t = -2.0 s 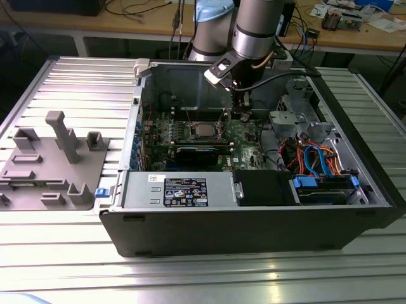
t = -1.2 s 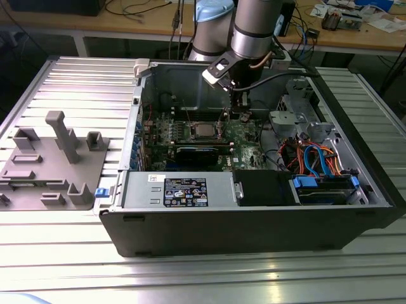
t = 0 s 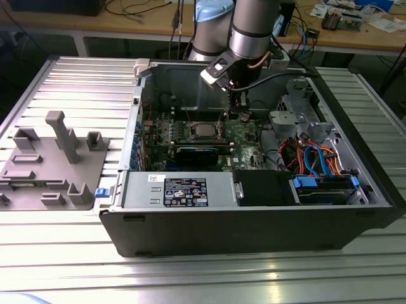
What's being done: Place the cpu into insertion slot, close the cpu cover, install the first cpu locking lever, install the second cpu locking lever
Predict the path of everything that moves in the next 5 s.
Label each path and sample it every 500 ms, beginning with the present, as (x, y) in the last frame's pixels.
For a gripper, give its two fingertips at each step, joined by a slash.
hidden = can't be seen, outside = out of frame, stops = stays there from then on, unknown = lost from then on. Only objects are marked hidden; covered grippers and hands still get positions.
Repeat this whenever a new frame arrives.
metal CPU socket cover: (222, 120) (212, 126) (206, 129) stops
gripper: (231, 118)/(231, 118) (225, 118)/(225, 118) (223, 120)/(223, 119) (217, 120)/(217, 120) (212, 120)/(212, 120) (207, 121)/(207, 121) (204, 122)/(204, 122) (200, 125)/(200, 125) (197, 127)/(197, 127) (196, 129)/(196, 129) (195, 130)/(195, 130)

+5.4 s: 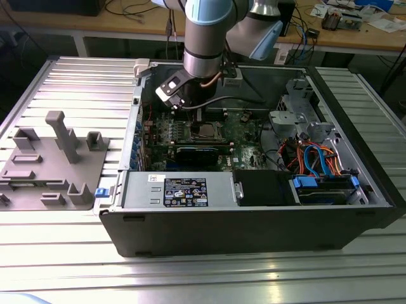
gripper: (195, 131)/(195, 131) (195, 131)/(195, 131) (196, 130)/(196, 130) (197, 130)/(197, 129) (196, 130)/(196, 130) (196, 131)/(196, 131) (196, 131)/(196, 131) (196, 130)/(196, 130) (200, 130)/(200, 129) (204, 130)/(204, 130) (205, 130)/(205, 130)

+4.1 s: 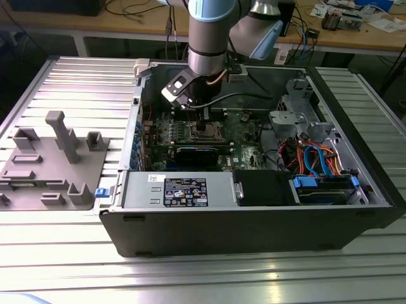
gripper: (202, 130)/(202, 129) (204, 130)/(204, 130) (205, 130)/(205, 130) (205, 130)/(205, 130) (205, 129)/(205, 129) (205, 127)/(205, 127) (205, 126)/(205, 126) (205, 126)/(205, 125) (206, 123)/(206, 123) (206, 121)/(206, 121) (206, 119)/(206, 119)

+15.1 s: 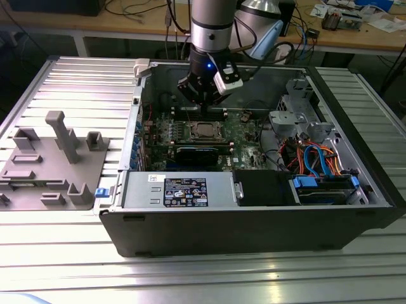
gripper: (203, 116)/(203, 116) (201, 116)/(201, 116) (200, 116)/(200, 116) (195, 116)/(194, 116) (193, 116)/(193, 116) (193, 116)/(193, 116) (193, 116)/(193, 116) (193, 116)/(193, 116) (188, 116)/(188, 116) (184, 116)/(183, 116) (180, 115)/(180, 115)

